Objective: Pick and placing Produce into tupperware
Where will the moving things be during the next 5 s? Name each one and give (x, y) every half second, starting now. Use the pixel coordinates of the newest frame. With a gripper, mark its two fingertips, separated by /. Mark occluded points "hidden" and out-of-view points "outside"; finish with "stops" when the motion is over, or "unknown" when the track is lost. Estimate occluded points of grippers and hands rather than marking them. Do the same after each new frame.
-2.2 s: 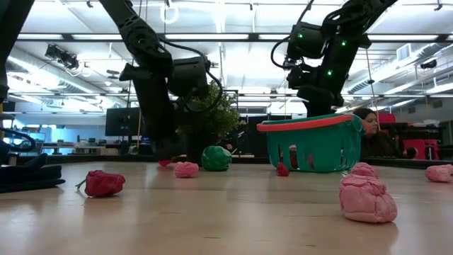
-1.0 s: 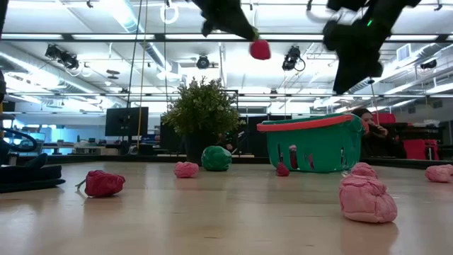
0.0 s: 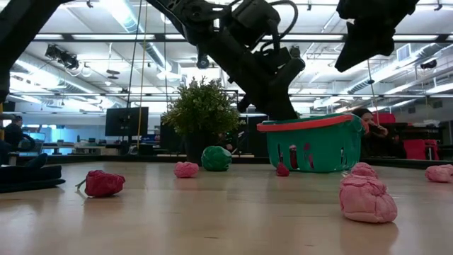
red paper fruit: (303, 142) (301, 153) (300, 158) stops
green paper vegetable: (216, 159) (216, 159) (216, 159) (216, 159) (218, 159) (224, 158) (227, 158) (232, 158) (238, 159) (244, 122) (263, 77)
robot's left gripper: (298, 122)/(298, 121) (294, 125)/(297, 124) (266, 85)/(270, 83) (224, 91)/(227, 87) (213, 148)/(216, 153) (216, 154)/(221, 160) (228, 151)/(232, 157) (232, 159)/(235, 164) (237, 157)/(241, 162) (242, 124)/(247, 124) (261, 63)/(266, 57)

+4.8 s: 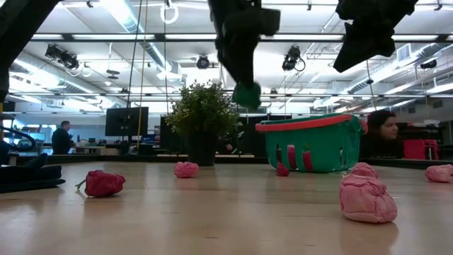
green paper vegetable: (247, 95) (287, 50) (302, 111) hidden hidden hidden hidden hidden hidden hidden hidden
robot's left gripper: (247, 91)/(251, 88) (284, 48)/(291, 43) (300, 106)/(308, 105) (302, 119)/(309, 120) (302, 135)/(309, 137) (308, 131)/(315, 134) (270, 86)/(274, 88) (210, 13)/(215, 6) outside stops
robot's right gripper: (335, 68)/(339, 71) (335, 69)/(339, 71) (336, 69)/(340, 72) (336, 69)/(340, 72) (336, 69)/(340, 72) (336, 69)/(340, 72) (336, 69)/(340, 72) (371, 80)/(371, 86) outside outside/(442, 143) outside/(436, 177)

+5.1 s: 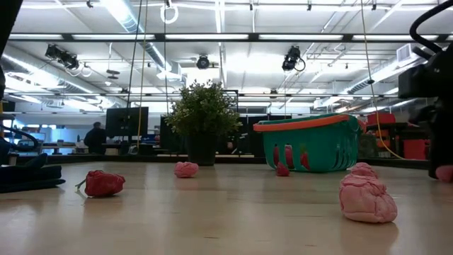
pink paper produce: (447, 174) (447, 174) (370, 110) hidden hidden hidden hidden hidden hidden hidden hidden
robot's left gripper: outside outside outside outside outside outside (187, 10)/outside (159, 97)/(165, 97) (179, 137)/(181, 141) (193, 133)/(199, 134) (169, 160)/(175, 163)
robot's right gripper: outside/(435, 179) (448, 183)/(437, 179) (378, 130)/(375, 129) (309, 98)/(313, 97) (298, 122)/(301, 123) (299, 134)/(303, 135) (296, 128)/(302, 130) (294, 92)/(299, 97) (298, 67)/(301, 77) (301, 63)/(302, 73) (301, 63)/(302, 73)

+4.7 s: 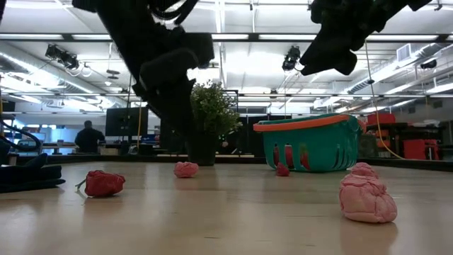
pink paper produce: (186, 170) (188, 169) (187, 169) (201, 160) (251, 125) hidden (282, 154) stops
teal basket with orange handles: (309, 142) (309, 142) (309, 142) (309, 142) (309, 142) (309, 140) (302, 142) (297, 143) stops
robot's left gripper: (189, 139)/(195, 141) (180, 157)/(186, 158) (180, 174)/(186, 178) (190, 172)/(194, 174) (267, 110)/(269, 109) (281, 98)/(283, 96) (289, 126)/(292, 123) (301, 102)/(310, 96) (270, 64)/(275, 55) (266, 94)/(266, 83) (254, 118)/(256, 114)
robot's right gripper: (301, 63)/(302, 73) (301, 63)/(302, 73) (301, 63)/(302, 73) (301, 63)/(302, 73) (308, 64)/(309, 74) (344, 69)/(346, 78) (344, 71)/(346, 79) (344, 71)/(345, 79) (353, 67)/(349, 78) (368, 99)/(365, 108) (362, 159)/(360, 158)

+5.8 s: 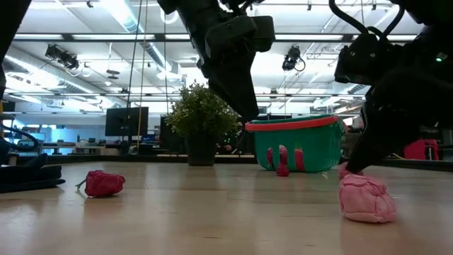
pink paper produce: (351, 172) (334, 135) (314, 83) hidden hidden hidden hidden hidden hidden hidden hidden
small red paper produce: (282, 170) (282, 170) (282, 170) (282, 170) (282, 170) (282, 170) (282, 170) (281, 170) (278, 169) (282, 162) (276, 128)
robot's left gripper: (252, 119)/(256, 115) (252, 119)/(256, 115) (262, 113)/(267, 108) (266, 111)/(271, 106) (266, 111)/(271, 107) (265, 113)/(270, 109) (269, 137)/(279, 133) (276, 152)/(286, 148) (277, 171)/(289, 171) (281, 175)/(284, 175) (282, 123)/(283, 123)
robot's right gripper: (350, 171)/(350, 169) (335, 108)/(335, 108) (314, 89)/(314, 89) (302, 120)/(303, 120) (302, 140)/(302, 139) (301, 141)/(302, 139) (289, 98)/(294, 101) (293, 86)/(297, 90) stops

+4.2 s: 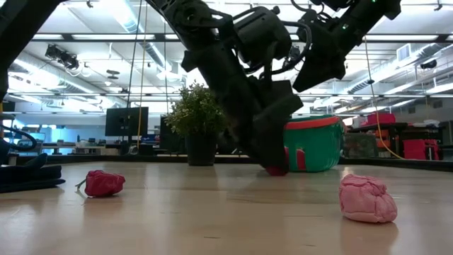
small red paper produce: (277, 169) (285, 156) (265, 102) hidden (272, 159) stops
red paper pepper with stem: (104, 183) (104, 183) (104, 183) (104, 183) (104, 183) (104, 183) (104, 183) hidden hidden hidden (47, 185)
robot's left gripper: (276, 174)/(286, 174) (292, 167)/(294, 167) (264, 95)/(265, 96) (275, 116)/(278, 117) (278, 126)/(284, 128) (243, 103)/(246, 102) (170, 108)/(168, 109) (126, 180)/(111, 200) (125, 183)/(125, 199) (98, 175)/(85, 193) (70, 183)/(62, 195)
robot's right gripper: (294, 88)/(298, 91) (294, 88)/(298, 91) (305, 93)/(309, 95) (338, 92)/(343, 95) (338, 91)/(342, 94) (338, 91)/(342, 94) (338, 91)/(342, 94) (343, 88)/(345, 91) (348, 85)/(347, 87) stops

